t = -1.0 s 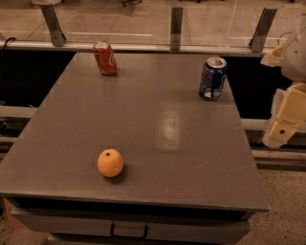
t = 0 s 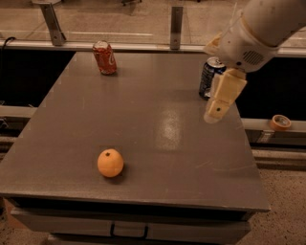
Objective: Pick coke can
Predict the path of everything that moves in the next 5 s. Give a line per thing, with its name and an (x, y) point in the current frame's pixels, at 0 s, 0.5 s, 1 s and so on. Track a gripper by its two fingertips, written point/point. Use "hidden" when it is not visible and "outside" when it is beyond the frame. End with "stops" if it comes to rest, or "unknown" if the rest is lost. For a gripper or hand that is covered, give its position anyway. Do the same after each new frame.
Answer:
red coke can: (106, 58) (106, 58) (106, 58) (106, 58) (106, 58) (106, 58) (106, 58) (106, 58) (106, 58) (94, 56) (83, 55)
robot gripper: (209, 119)/(206, 49) (174, 104)/(175, 39) (164, 99)/(172, 36) (146, 85)/(161, 34) (133, 78)/(150, 35) (118, 74)/(139, 37) (104, 72)/(125, 40) (95, 69)/(115, 40) (93, 64)/(102, 49) (81, 61)/(90, 45) (69, 58)/(78, 41)

